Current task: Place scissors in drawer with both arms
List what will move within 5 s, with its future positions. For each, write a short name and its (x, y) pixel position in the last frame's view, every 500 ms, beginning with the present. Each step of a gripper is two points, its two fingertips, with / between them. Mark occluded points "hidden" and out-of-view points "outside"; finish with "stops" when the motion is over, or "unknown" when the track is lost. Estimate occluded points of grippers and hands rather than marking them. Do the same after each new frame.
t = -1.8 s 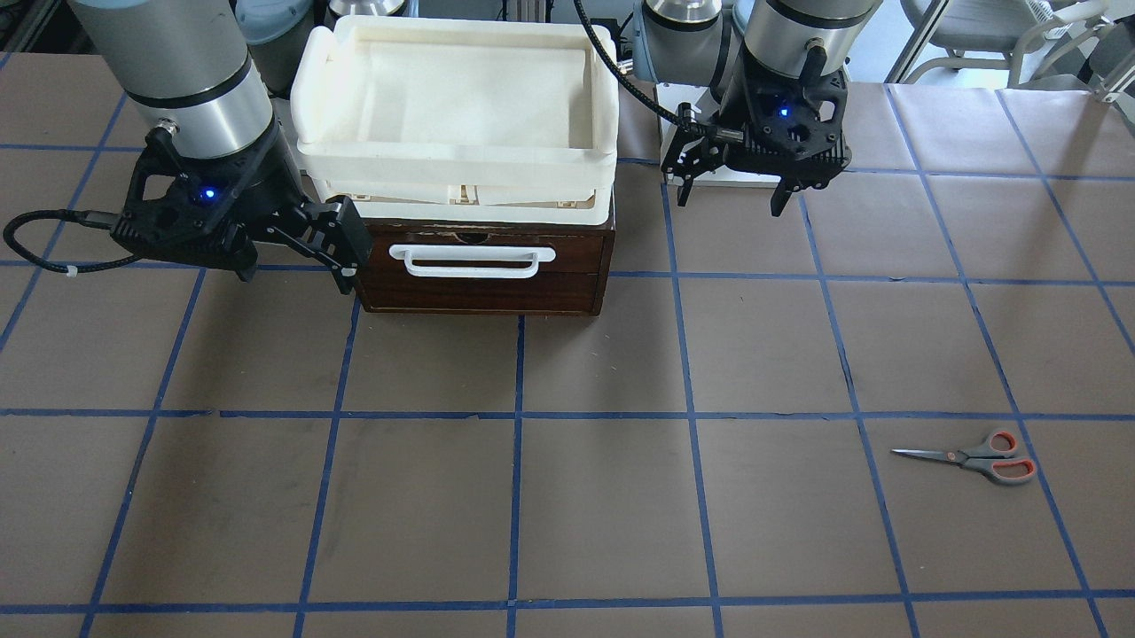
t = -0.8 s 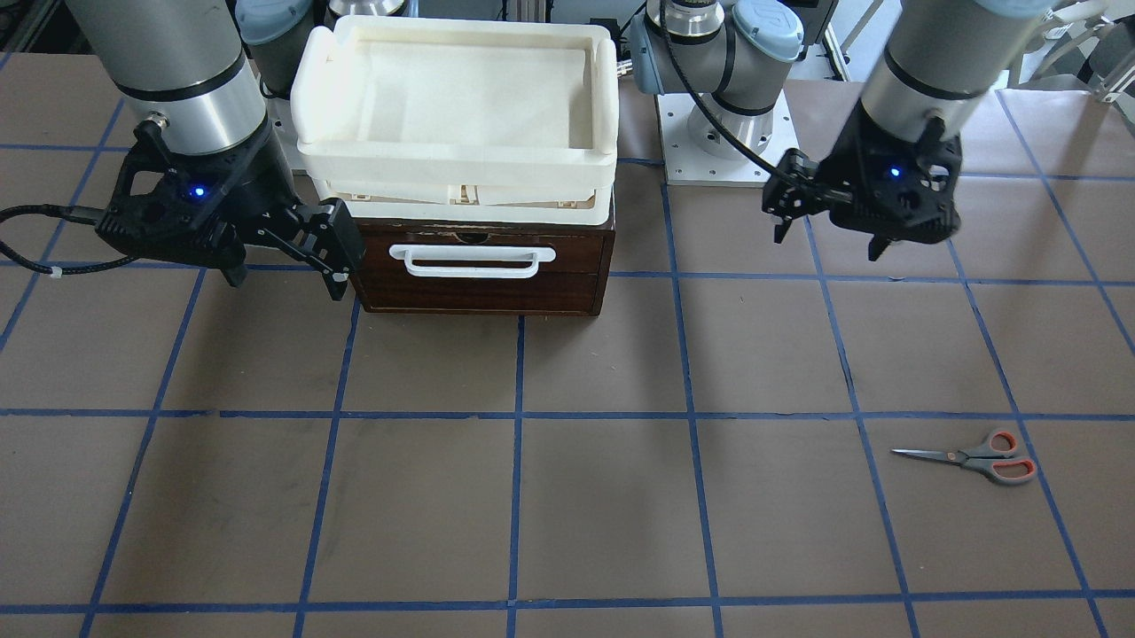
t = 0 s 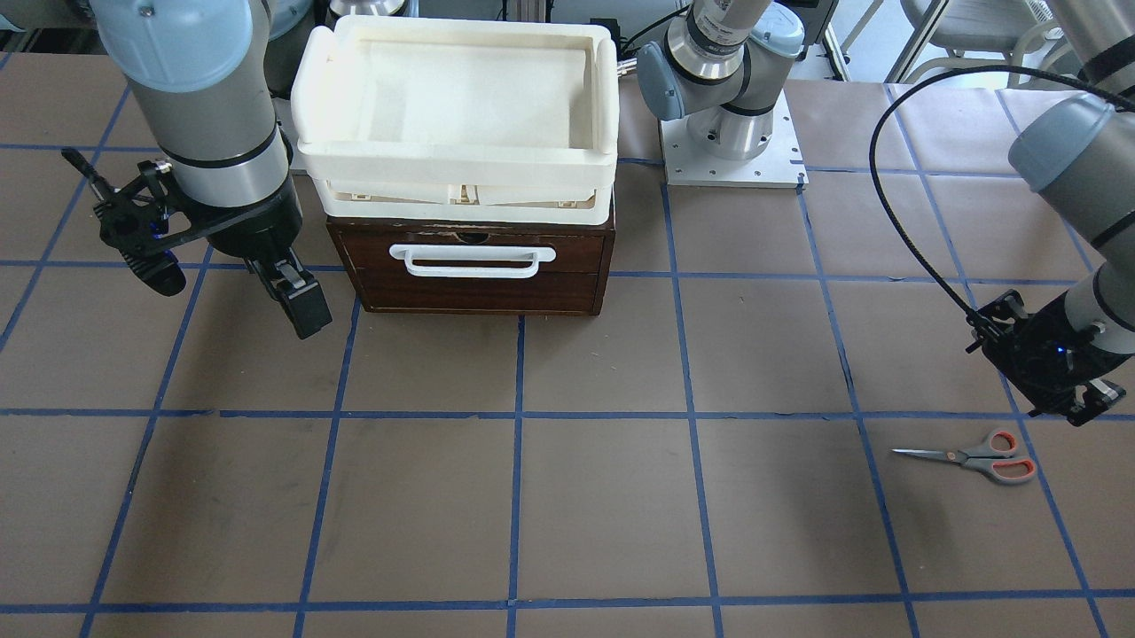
robot's left gripper: (1002, 401)/(949, 345) (1003, 455)/(973, 392) (983, 478)/(968, 417) (968, 481)/(959, 421) (963, 478)/(954, 419) (962, 480)/(955, 422) (953, 477)/(948, 420) (948, 472)/(943, 416) (947, 470)/(941, 414) (941, 459)/(938, 429) (944, 456)/(942, 433)
robot's right gripper: (307, 321)/(260, 257) (394, 333)/(375, 263) (441, 333)/(434, 264) (451, 332)/(450, 264) (452, 325)/(457, 257) (450, 318)/(456, 251) (448, 314)/(456, 248) (450, 312)/(459, 245) (456, 312)/(466, 246) stops

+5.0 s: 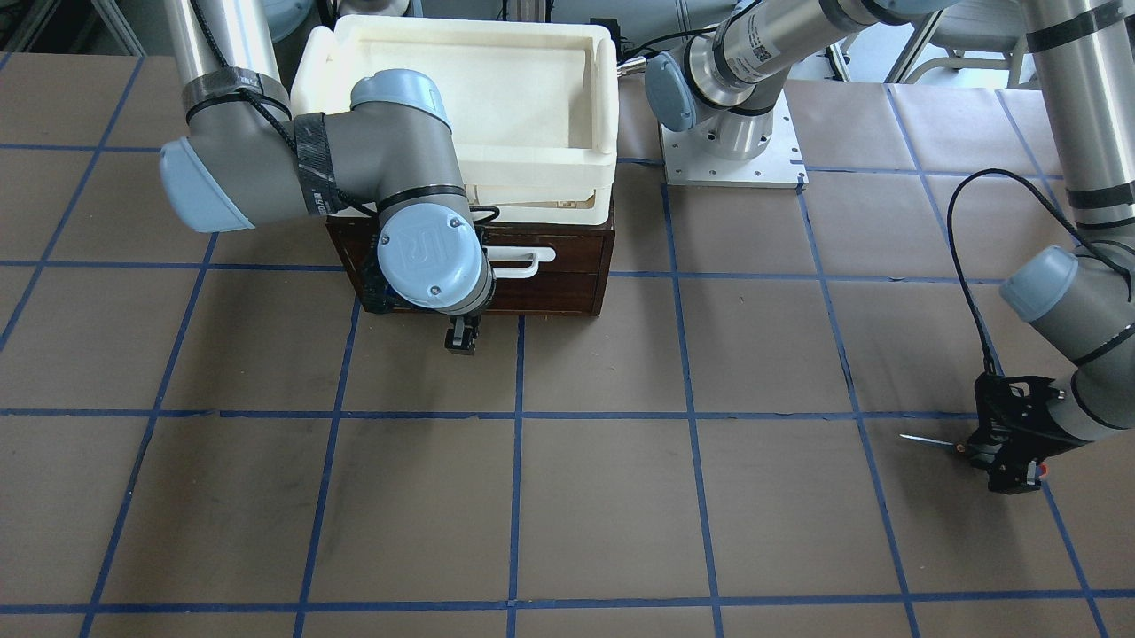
scissors with orange-grey handles: (981, 450) (991, 447) (1002, 443) (992, 420) (961, 376) (932, 342) (903, 316) (876, 298) (848, 281) (822, 265) (806, 254)
wooden drawer with white handle: (481, 255) (481, 255) (481, 255) (480, 257) (478, 259) (476, 263) (475, 267) (474, 272) (473, 277) (472, 282) (470, 287)
robot's left gripper: (945, 456)/(943, 433) (954, 457)/(952, 435) (968, 455)/(966, 432) (965, 440)/(964, 416) (932, 393)/(932, 368) (890, 349)/(889, 323) (873, 332)/(872, 306) (844, 311)/(843, 285) (820, 296)/(818, 270) (799, 281)/(796, 254) (784, 270)/(780, 243)
robot's right gripper: (462, 308)/(471, 243) (463, 308)/(471, 244) (463, 309)/(472, 245) (466, 321)/(474, 256) (469, 333)/(473, 268) (473, 353)/(474, 286) (474, 362)/(473, 295) (472, 380)/(471, 311) (476, 395)/(474, 327) (475, 405)/(473, 336) (474, 415)/(471, 346)

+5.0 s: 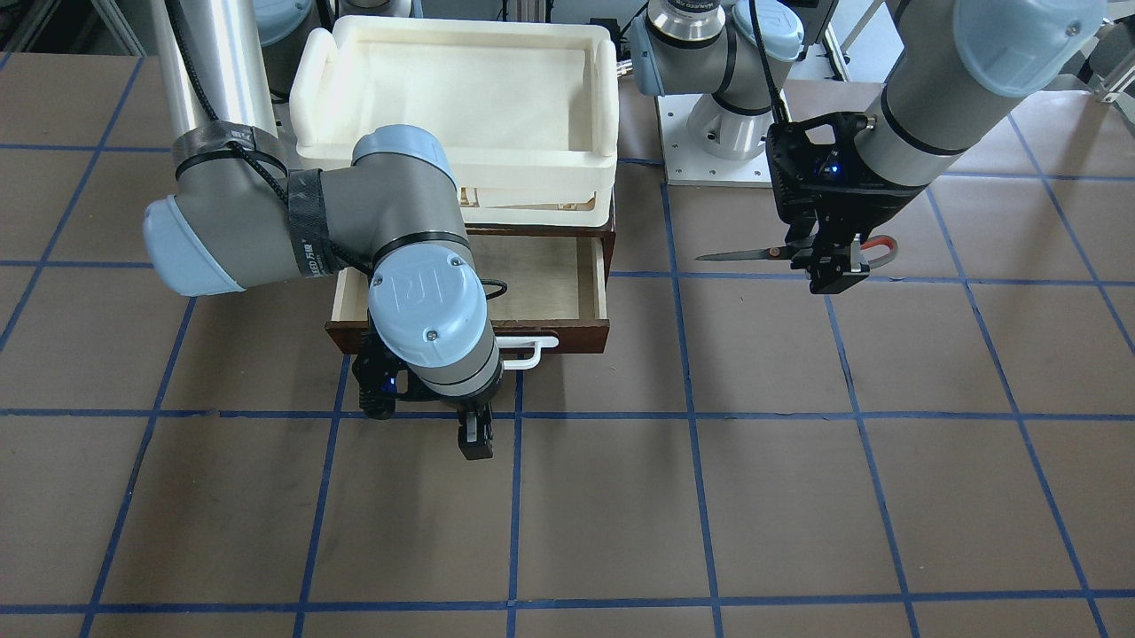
scissors with orange-grey handles: (805, 253) (803, 253) (800, 252) (801, 252) (802, 253) (803, 253) (797, 252) (736, 254) (639, 257) (580, 271) (542, 290)
wooden drawer with white handle: (470, 287) (468, 293) (465, 300) (464, 303) stops
robot's left gripper: (784, 270)/(779, 243) (782, 269)/(777, 243) (779, 268)/(775, 241) (779, 268)/(774, 241) (780, 269)/(775, 242) (782, 270)/(778, 243) (778, 268)/(773, 241) (727, 261)/(722, 234) (617, 265)/(612, 239) (551, 276)/(548, 251) (521, 299)/(519, 273)
robot's right gripper: (474, 416)/(471, 346) (466, 429)/(463, 358) (461, 435)/(458, 364) (459, 444)/(456, 373) (457, 446)/(454, 375) (457, 451)/(453, 379) (435, 434)/(418, 360) (364, 398)/(308, 337) (280, 354)/(200, 306) (255, 303)/(157, 278) (243, 294)/(139, 279)

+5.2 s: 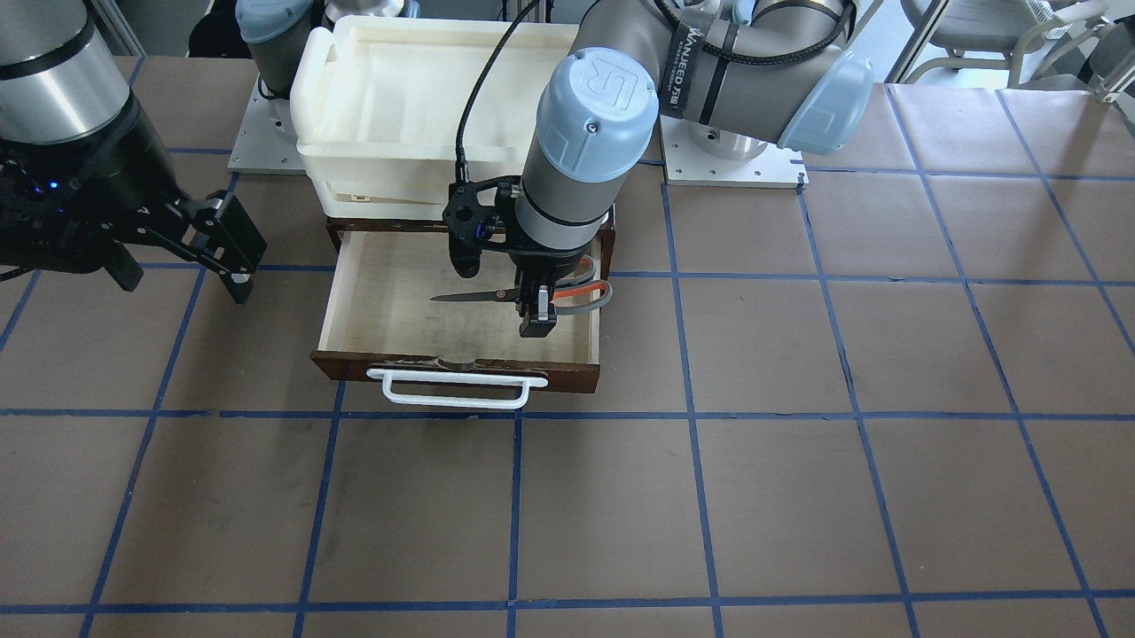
scissors with orange-grey handles: (530, 296) (522, 292) (513, 289) (508, 288) (507, 291) (506, 297) (507, 313) (507, 324) stops
robot's left gripper: (517, 302)/(515, 277) (502, 302)/(501, 277) (496, 294)/(496, 270) (495, 294)/(496, 270) (494, 295)/(494, 272) (491, 297)/(492, 273) (491, 293)/(491, 277) (487, 312)/(488, 251) (494, 297)/(487, 234) (606, 282)/(576, 211) (734, 264)/(668, 210)
robot's right gripper: (244, 294)/(140, 279) (246, 280)/(140, 269) (251, 266)/(145, 259) (254, 252)/(148, 246) (254, 248)/(148, 242) (259, 250)/(155, 244) (259, 250)/(156, 244) (259, 251)/(156, 245) (260, 251)/(156, 244) (254, 244)/(150, 237) (265, 231)/(162, 225)

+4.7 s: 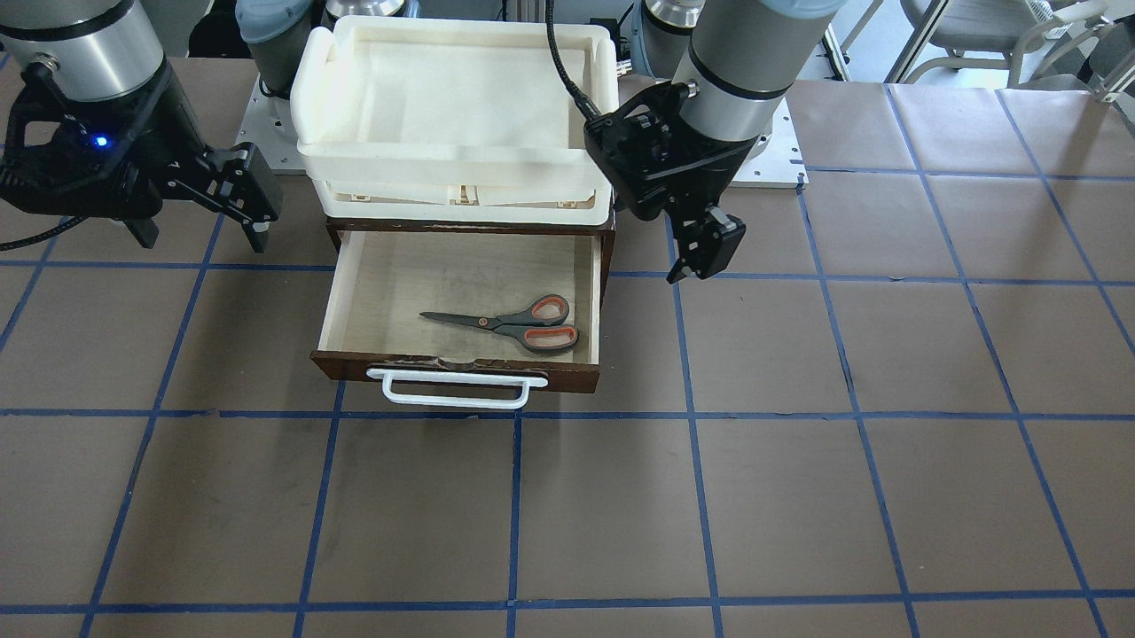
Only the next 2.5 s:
robot's left gripper: (669, 274)/(621, 208) (768, 250)/(688, 210) (775, 210)/(690, 194) (787, 183)/(706, 175) (797, 180)/(716, 172) (804, 177)/(723, 170)

